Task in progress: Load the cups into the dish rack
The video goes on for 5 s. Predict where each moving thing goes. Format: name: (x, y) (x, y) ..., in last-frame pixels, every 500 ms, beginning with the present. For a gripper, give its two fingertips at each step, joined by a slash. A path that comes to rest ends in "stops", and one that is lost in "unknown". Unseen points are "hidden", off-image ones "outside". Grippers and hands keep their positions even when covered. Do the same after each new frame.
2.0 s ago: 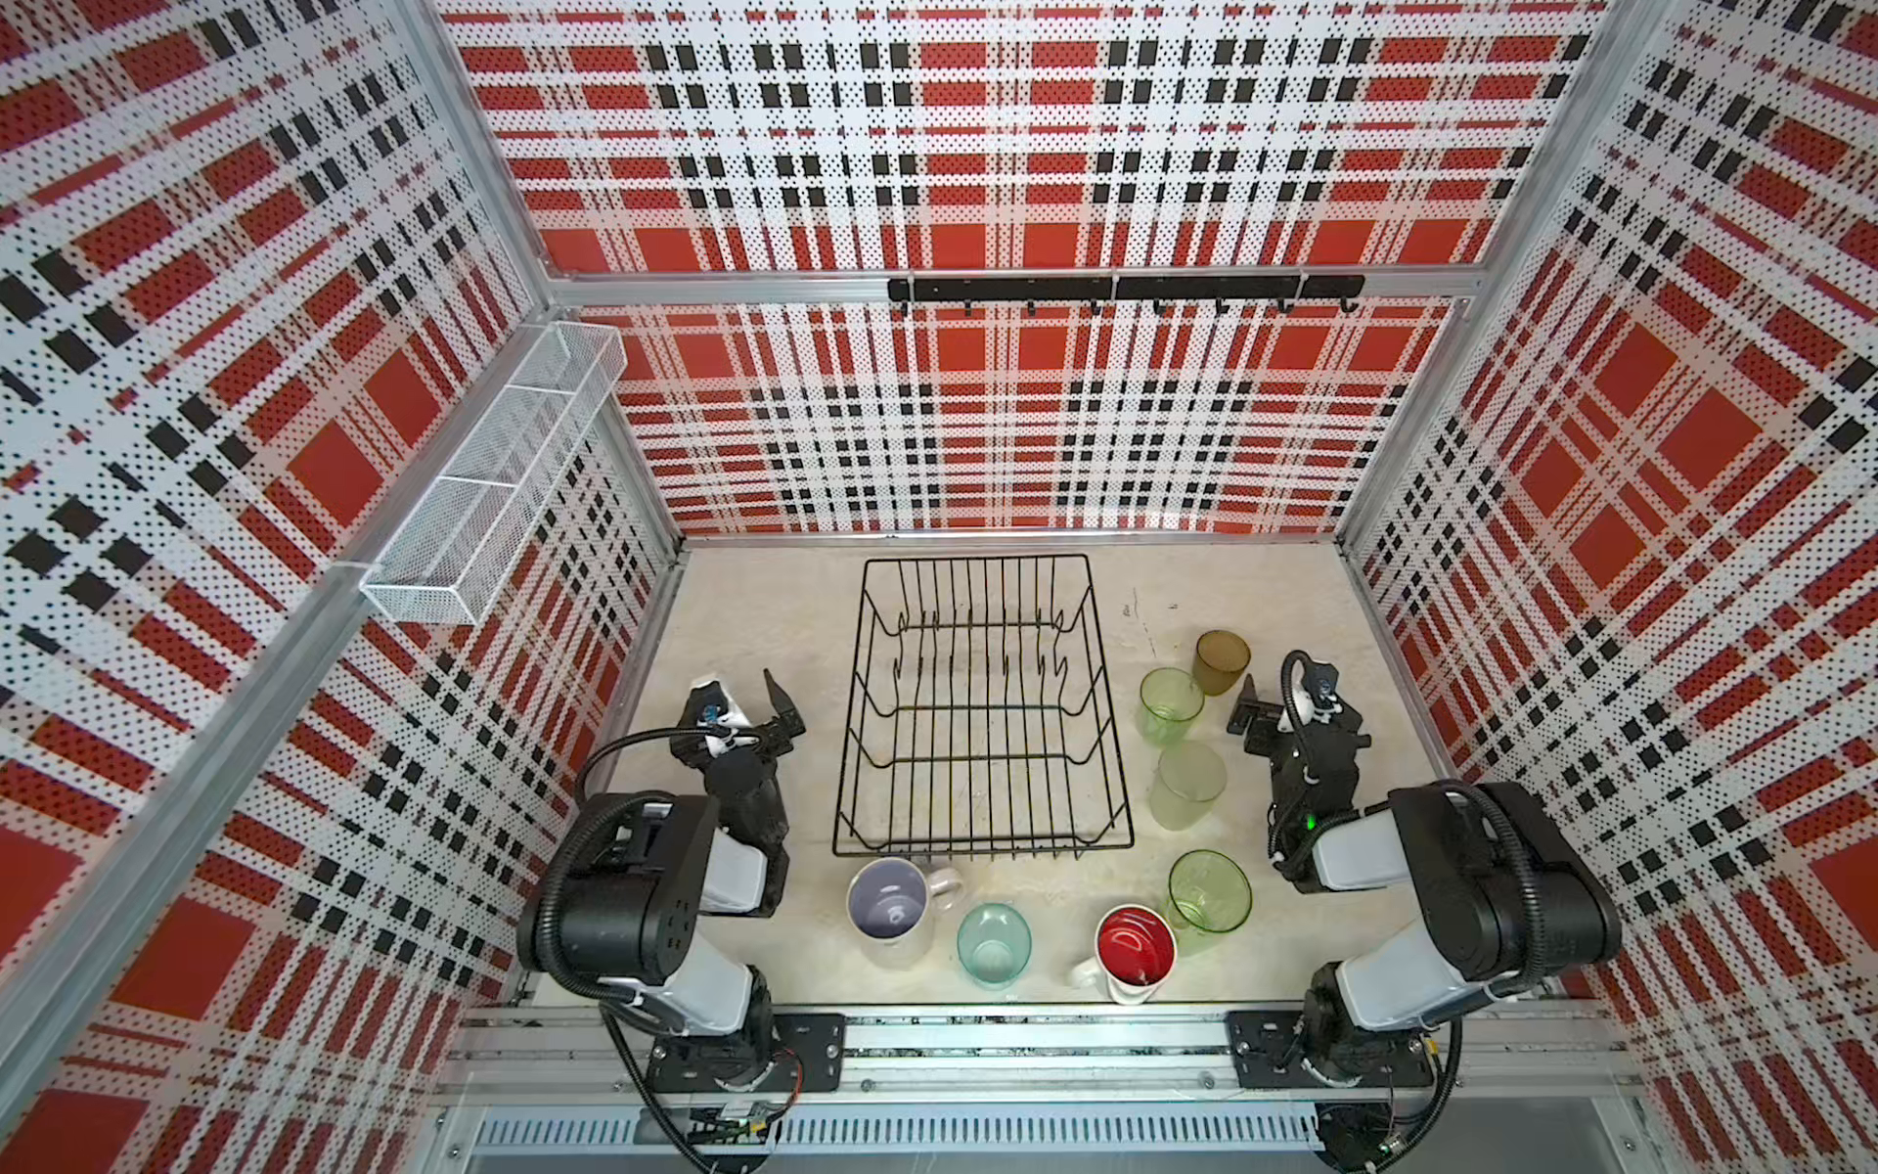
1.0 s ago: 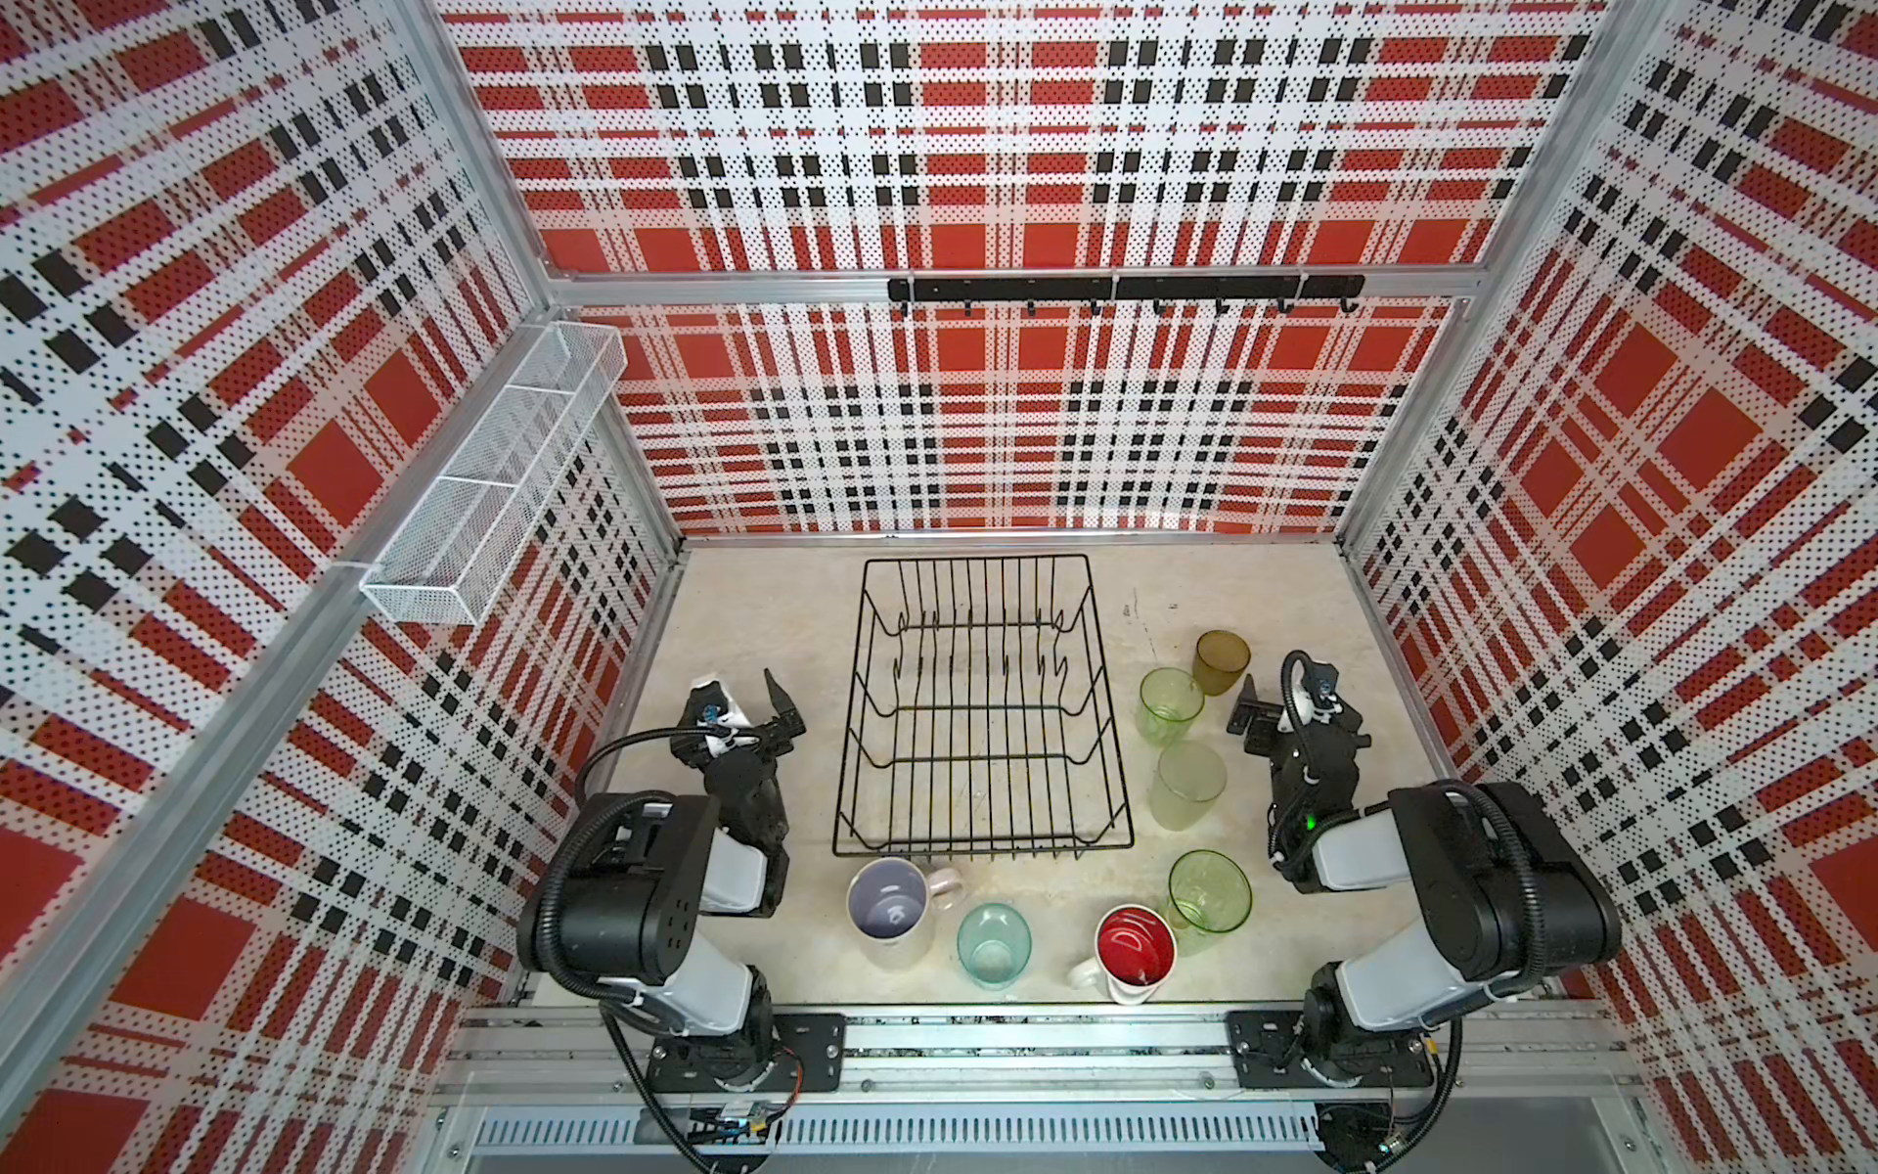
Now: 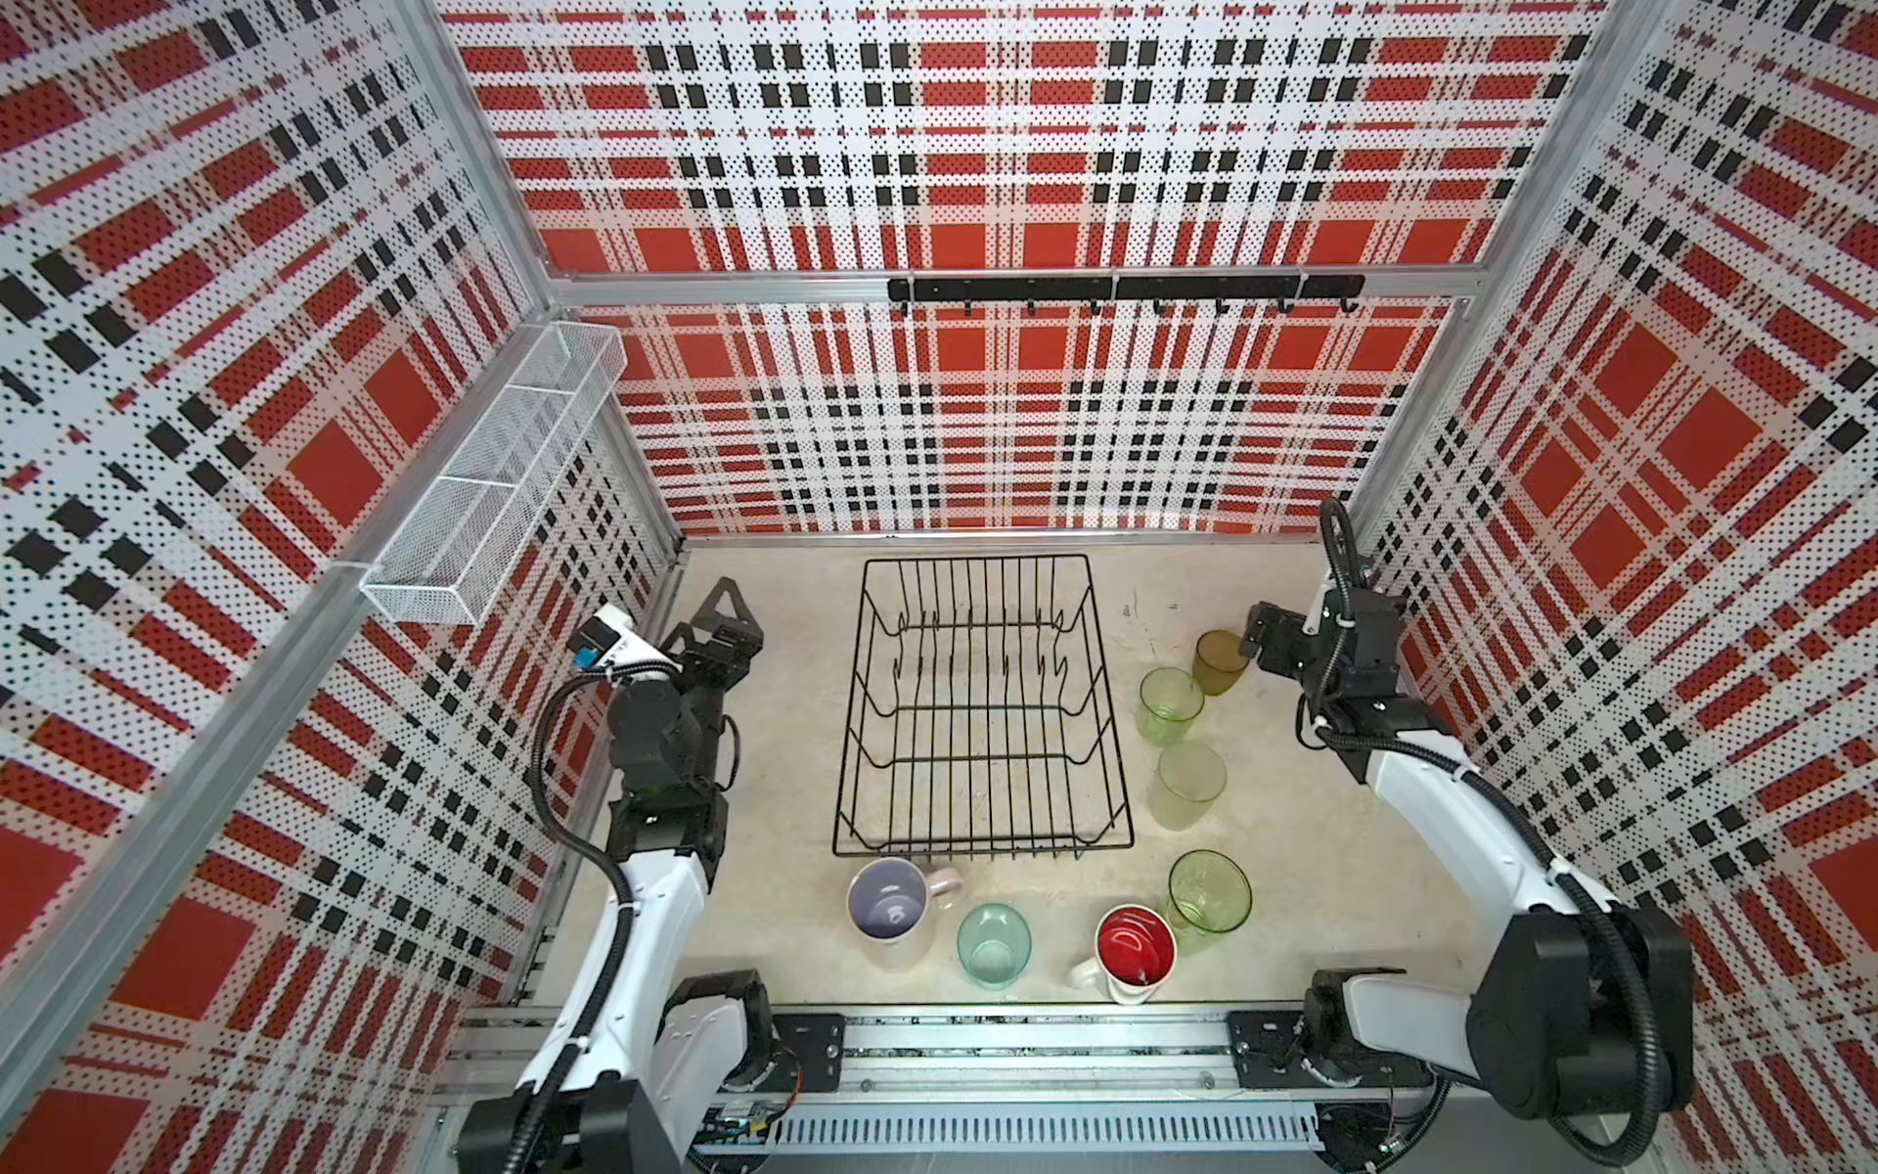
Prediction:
amber glass cup: (1221, 660) (1219, 660) (1218, 660) (1218, 645) (1218, 618) (1218, 592) (1156, 585) (1072, 611) (1042, 619) (1027, 628) (1025, 631)
robot's left gripper: (687, 625)/(731, 582) (801, 659)/(856, 629) (805, 682)/(869, 659) (801, 683)/(867, 661) (809, 681)/(874, 661) (831, 623)/(894, 606) (921, 590)/(954, 585) (999, 613)/(1022, 619) (1021, 619)/(1032, 633) (1028, 632)/(1036, 640) (1024, 637)/(1031, 643)
robot's right gripper: (1253, 610)/(1323, 632) (1211, 636)/(1271, 648) (1222, 651)/(1272, 660) (1228, 651)/(1258, 656) (1240, 661)/(1244, 662) (1253, 617)/(1258, 617) (1187, 576)/(1191, 577) (1086, 607)/(1087, 606) (1056, 614)/(1057, 613) (1041, 624)/(1042, 623) (1037, 621)/(1040, 618)

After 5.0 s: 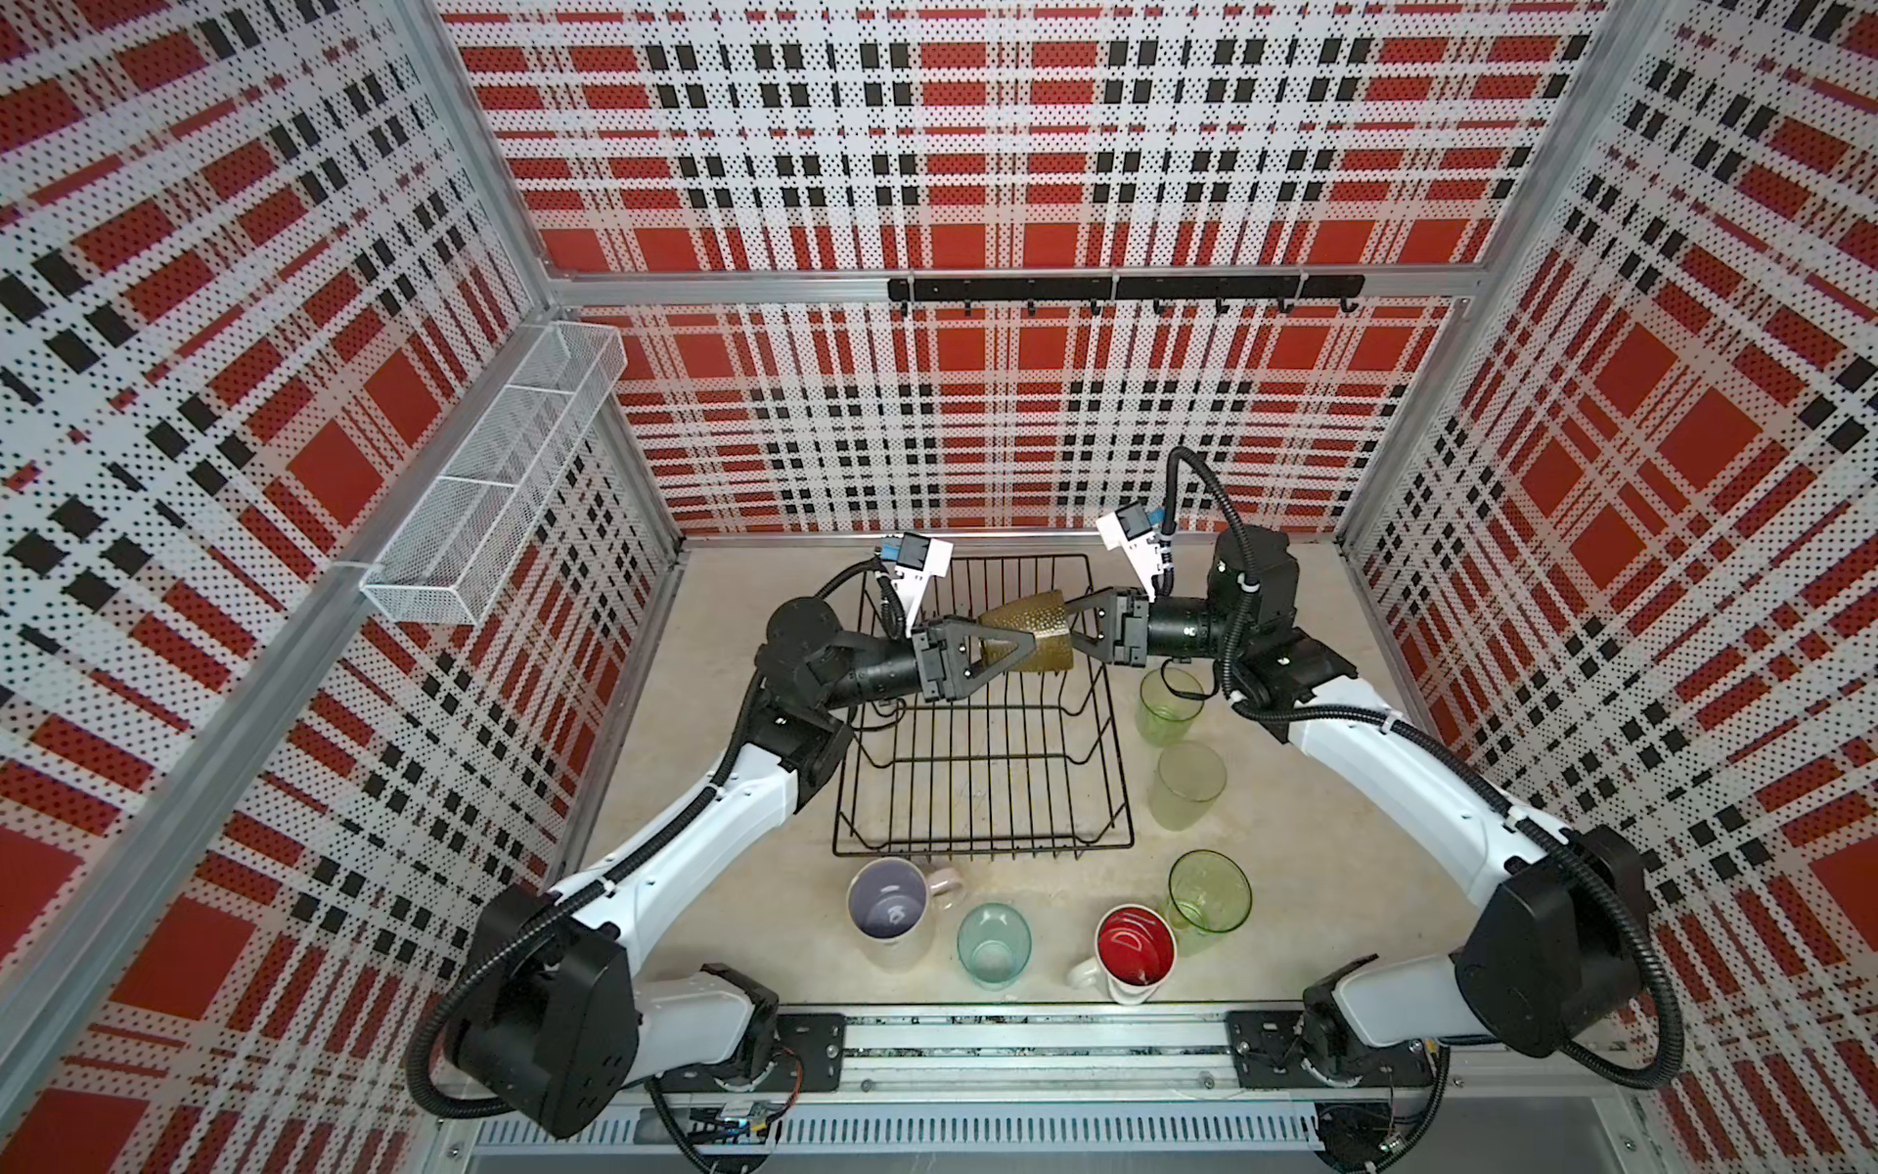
amber glass cup: (1027, 631) (992, 631) (964, 652) (937, 688) (917, 712) stops
robot's left gripper: (1026, 637)/(1032, 643) (982, 634)/(992, 633) (937, 654)/(974, 651) (896, 694)/(946, 696) (890, 714)/(939, 720) (895, 712)/(944, 719) (891, 712)/(953, 722) (878, 618)/(952, 622) (779, 609)/(847, 582) stops
robot's right gripper: (1038, 621)/(1040, 618) (1046, 603)/(1057, 602) (1116, 610)/(1154, 619) (1168, 604)/(1221, 615) (1170, 610)/(1227, 621) (1164, 617)/(1219, 628) (1164, 626)/(1220, 637) (1145, 636)/(1197, 645) (1225, 623)/(1278, 642) (1364, 629)/(1430, 679) (1344, 674)/(1396, 734)

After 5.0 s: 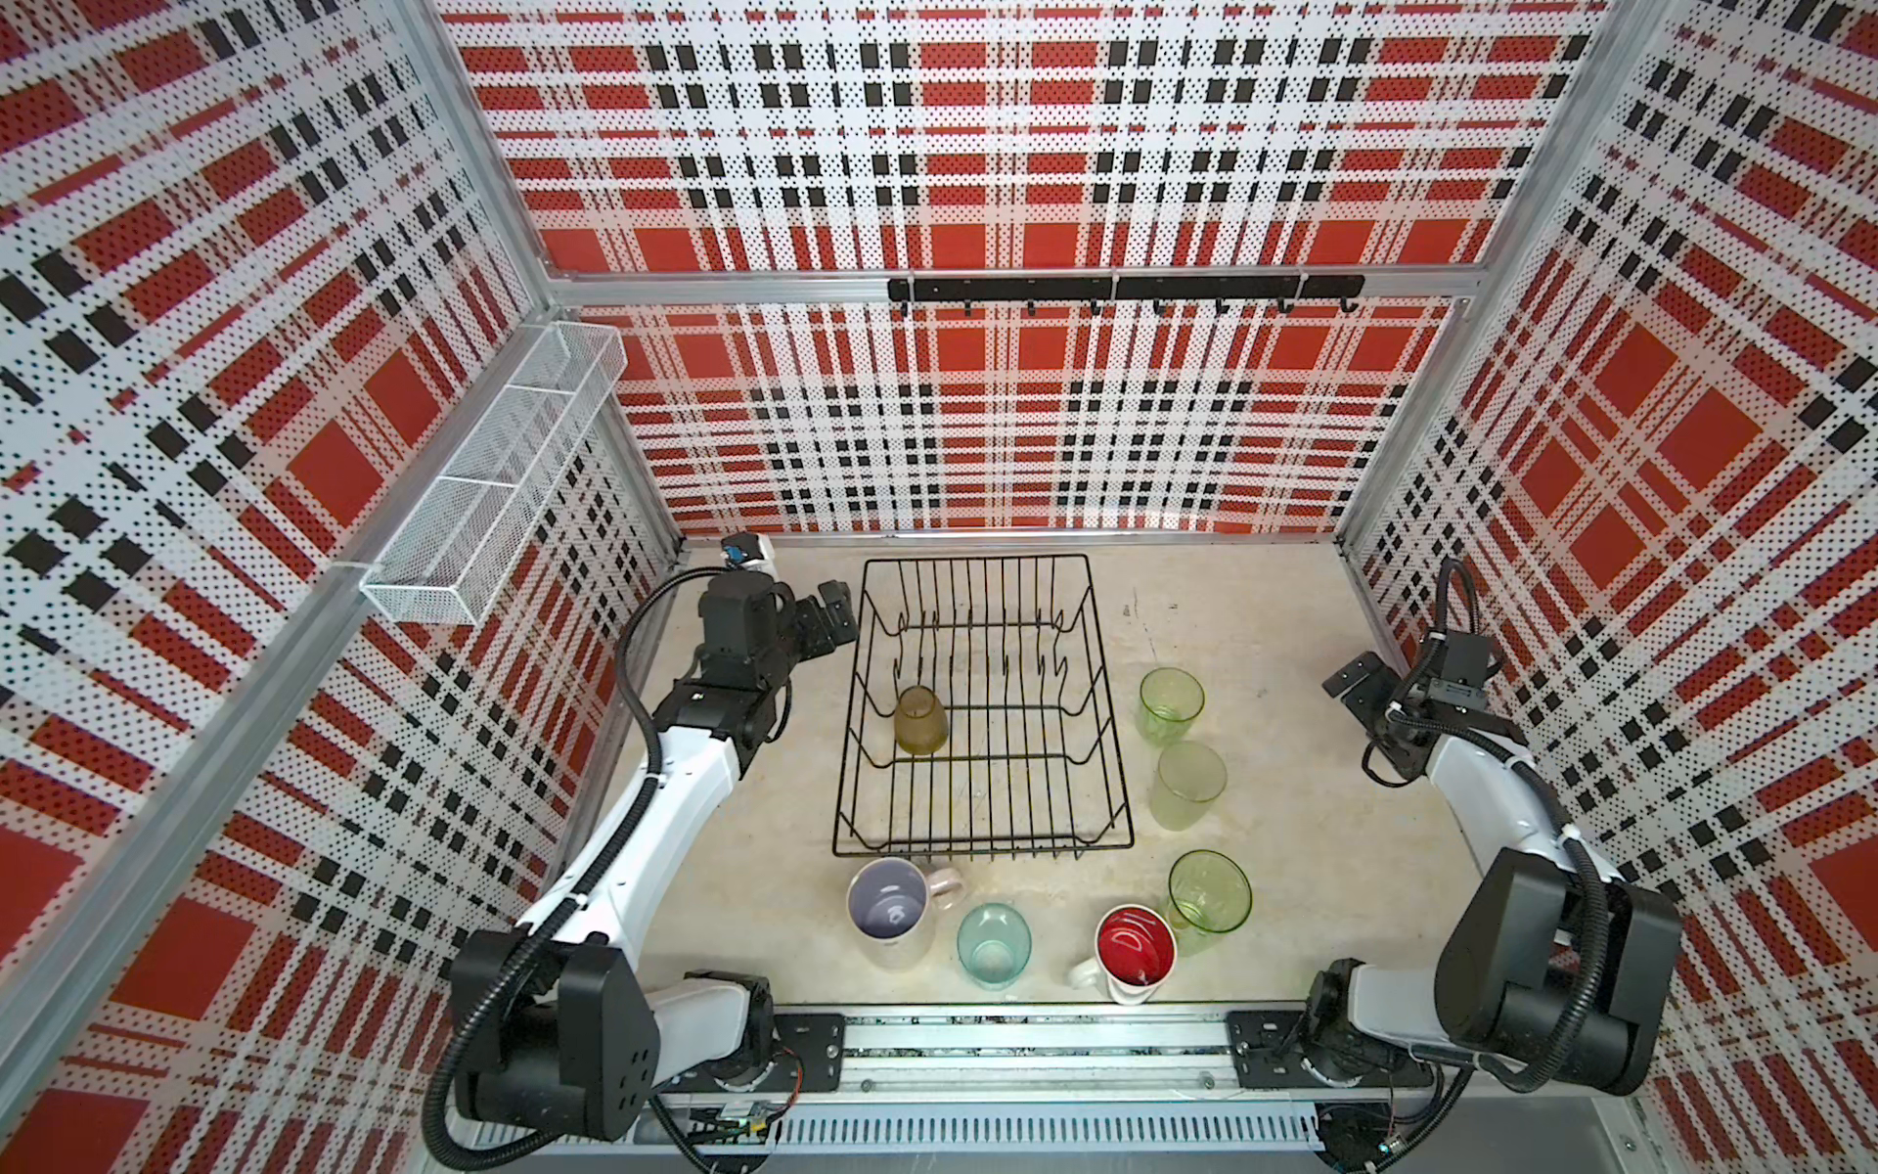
green translucent cup: (1168, 704) (1168, 704) (1175, 691) (1182, 677) (1183, 647) (1173, 619) (1138, 646) (1111, 667) (1105, 670) (1091, 673) (1076, 677)
robot's left gripper: (774, 611)/(844, 589) (775, 619)/(847, 601) (774, 627)/(845, 609) (798, 627)/(867, 610) (955, 592)/(1019, 593) (1060, 606)/(1096, 608) (1106, 652)/(1117, 654) (1110, 666)/(1109, 665) (1109, 673)/(1107, 670) (1111, 674)/(1106, 672) (1096, 670)/(1093, 667)
robot's right gripper: (1340, 677)/(1392, 737) (1206, 682)/(1256, 710) (1189, 699)/(1226, 709) (1208, 703)/(1212, 704) (1234, 628)/(1238, 630) (1212, 610)/(1216, 610) (1166, 622)/(1168, 619) (1144, 640)/(1146, 635) (1136, 644)/(1137, 640) (1120, 642)/(1121, 638) (1107, 646)/(1128, 610)

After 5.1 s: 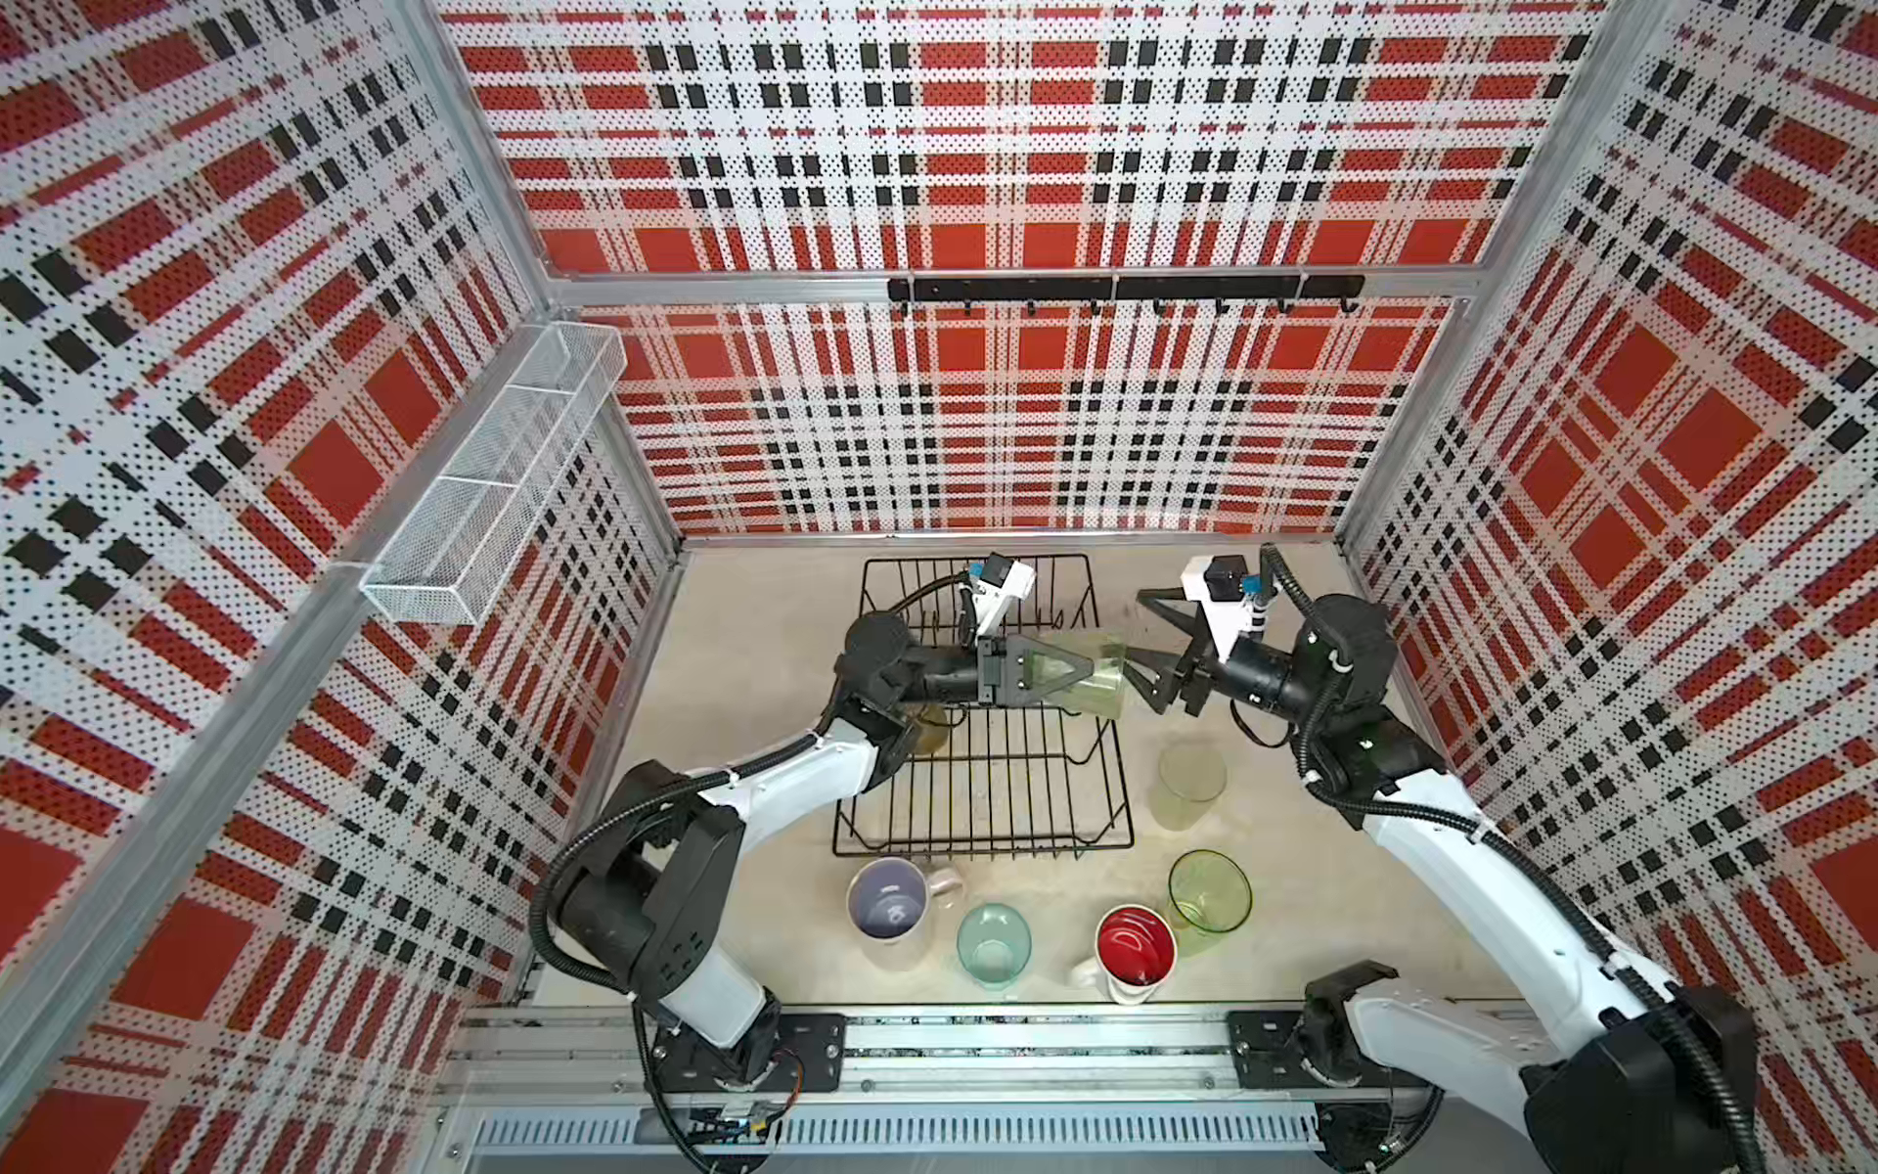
green translucent cup: (1074, 678) (1059, 625) (1048, 678) (997, 707) stops
robot's left gripper: (1090, 668)/(1088, 665) (1049, 625)/(1080, 625) (1014, 670)/(1066, 687) (975, 697)/(1027, 721) (962, 701)/(1011, 727) (960, 691)/(1017, 719) (947, 618)/(1016, 639) (824, 595)/(901, 586) (747, 607)/(819, 581) (728, 617)/(797, 585) (742, 613)/(809, 583)
robot's right gripper: (1105, 649)/(1139, 598) (1213, 604)/(1287, 595) (1263, 602)/(1346, 614) (1272, 602)/(1357, 616) (1276, 606)/(1362, 621) (1258, 615)/(1338, 634) (1237, 622)/(1300, 642) (1340, 654)/(1393, 703) (1229, 688)/(1291, 714) (1190, 744)/(1244, 752) (1201, 757)/(1220, 760)

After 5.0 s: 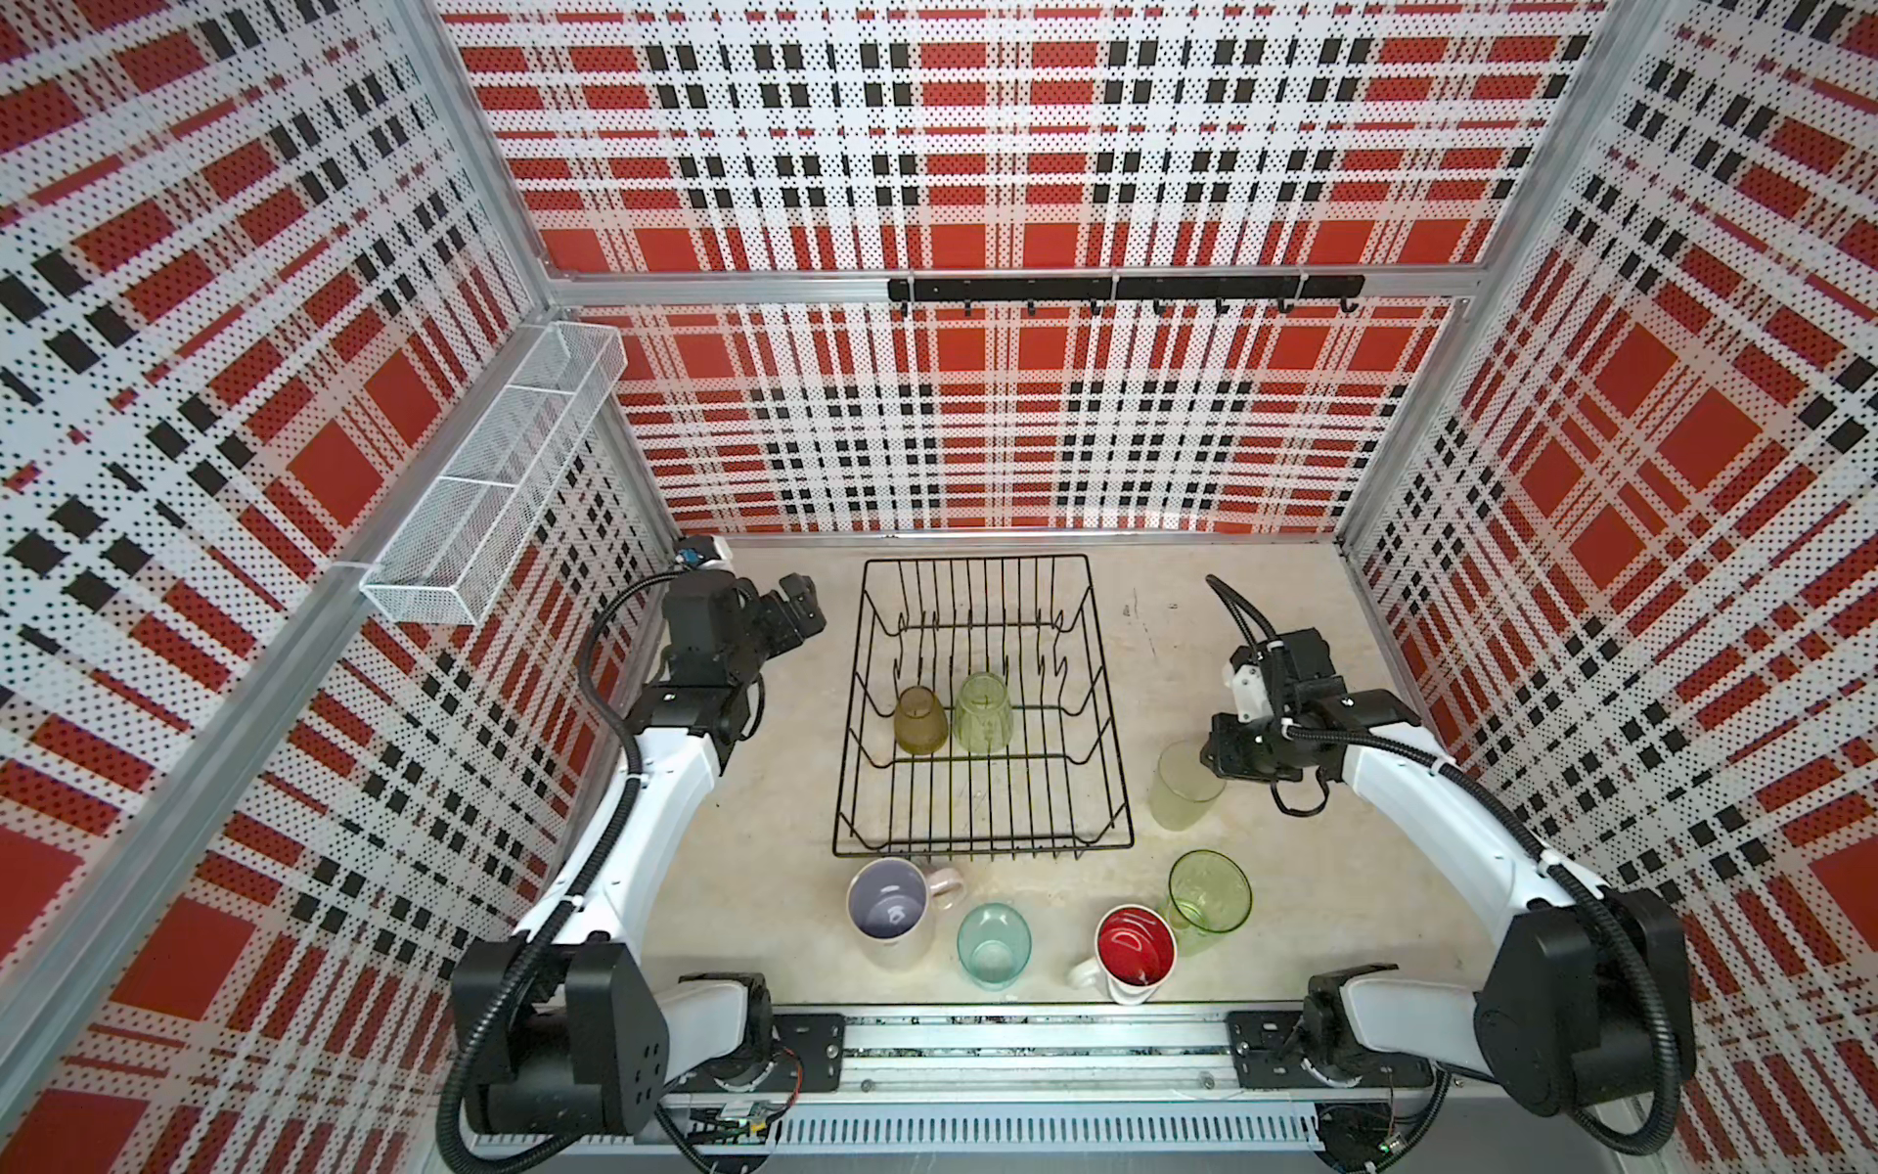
pale frosted cup: (1185, 781) (1181, 716) (1181, 640) (1146, 643) (1110, 645) (1099, 643) (1093, 639) (1084, 639) (1071, 645) (1058, 668) (1048, 691)
robot's left gripper: (744, 613)/(810, 583) (824, 592)/(889, 575) (945, 574)/(994, 573) (1027, 605)/(1058, 614) (1072, 623)/(1091, 644) (1090, 641)/(1103, 665) (1089, 642)/(1100, 666) (1055, 618)/(1073, 638) (1037, 622)/(1079, 650) (1048, 654)/(1091, 690) (1037, 671)/(1077, 710)
robot's right gripper: (1201, 757)/(1219, 760) (1212, 740)/(1217, 741) (1213, 632)/(1218, 632) (1156, 609)/(1158, 607) (1129, 633)/(1131, 631) (1124, 641)/(1124, 639) (1122, 639)/(1125, 629) (1119, 639)/(1145, 614) (1227, 635)/(1289, 651) (1337, 651)/(1388, 698) (1353, 643)/(1405, 689)

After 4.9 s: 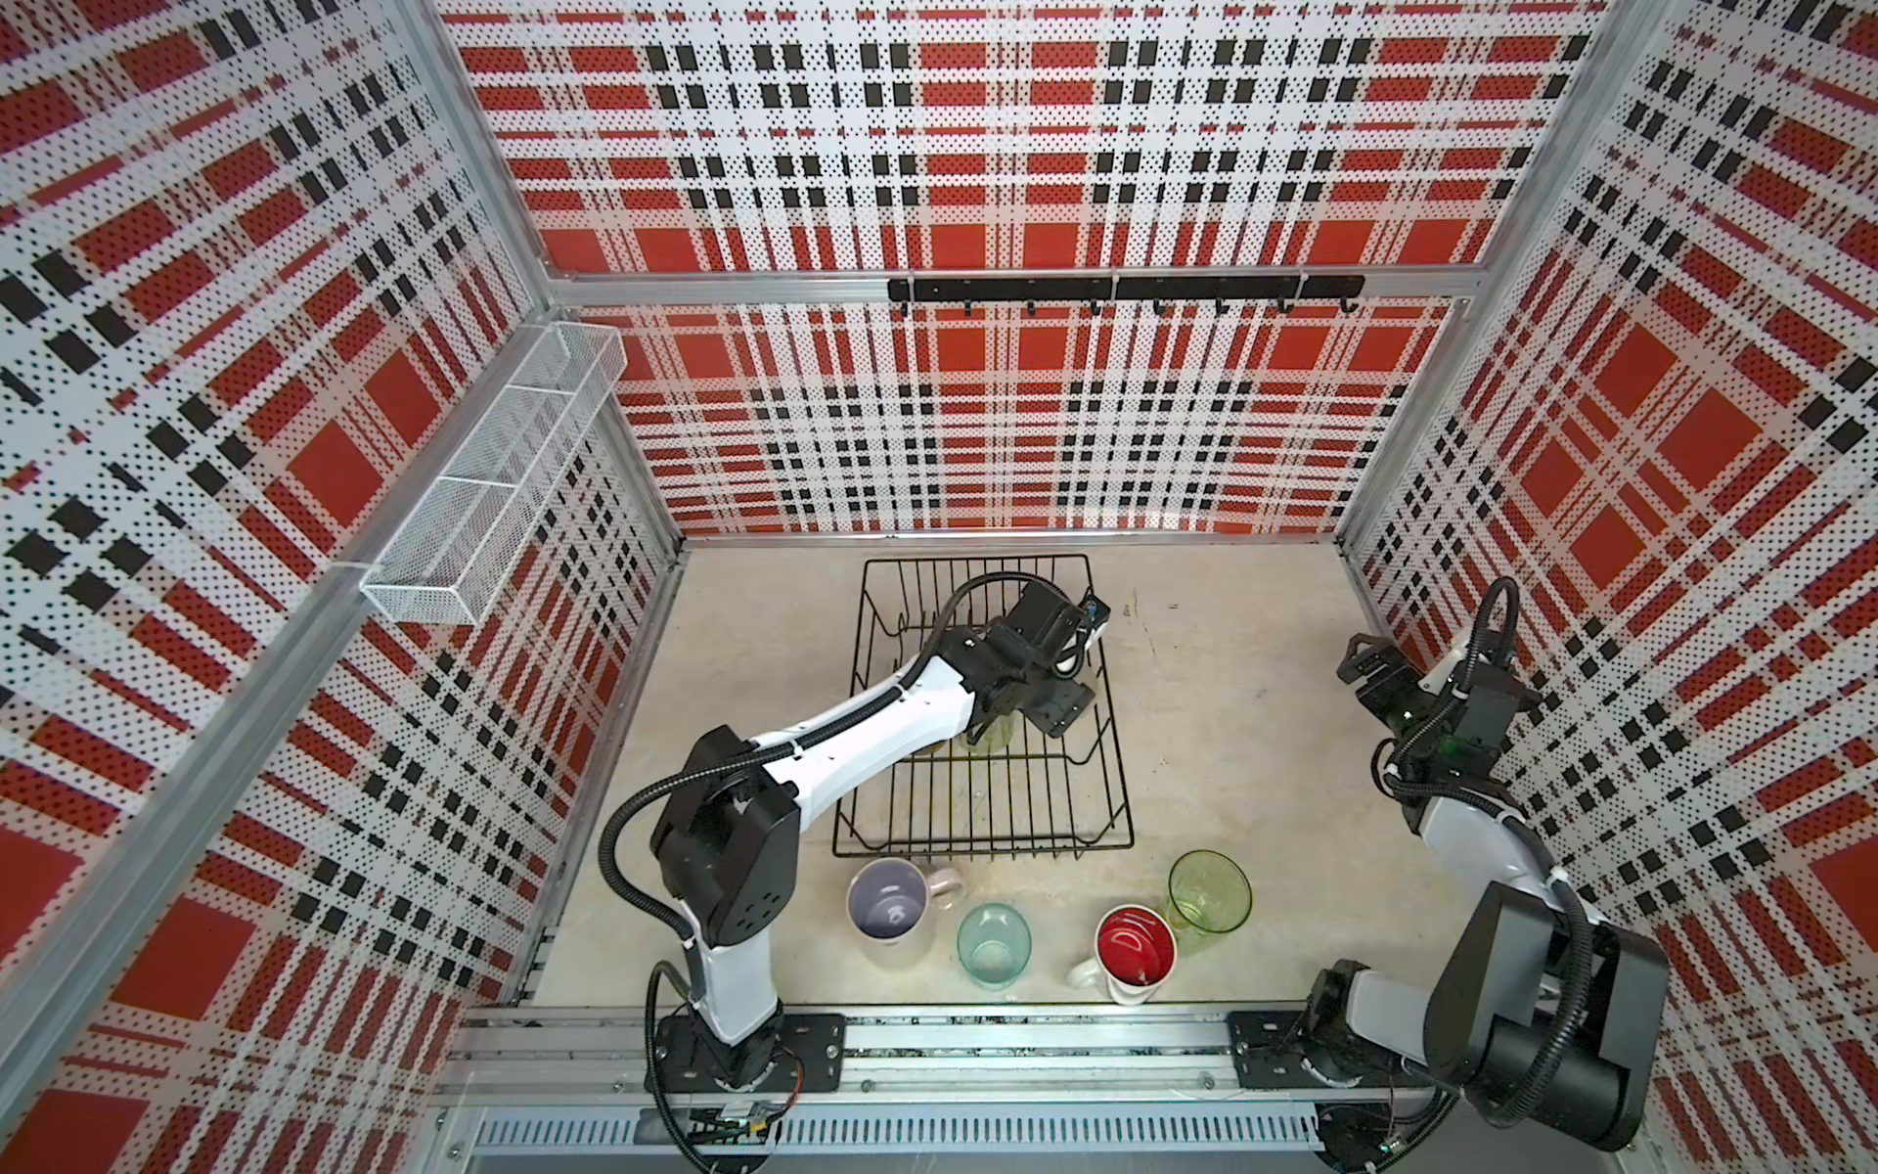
robot's left gripper: (1037, 667)/(1078, 704) (1030, 683)/(1068, 724) (1033, 688)/(1070, 732) (1030, 686)/(1068, 734) (1029, 674)/(1068, 722) (1034, 663)/(1072, 702) (1030, 670)/(1071, 705) (1028, 673)/(1073, 709) (1023, 637)/(1078, 676) (1116, 635)/(1171, 694) (1188, 784)/(1222, 857)
robot's right gripper: (1357, 638)/(1408, 685) (1353, 652)/(1412, 696) (1350, 661)/(1411, 705) (1347, 665)/(1407, 708) (1348, 669)/(1410, 713) (1347, 671)/(1409, 715) (1352, 675)/(1415, 722) (1358, 675)/(1421, 723) (1326, 670)/(1389, 716) (1387, 658)/(1445, 718) (1365, 666)/(1422, 723)

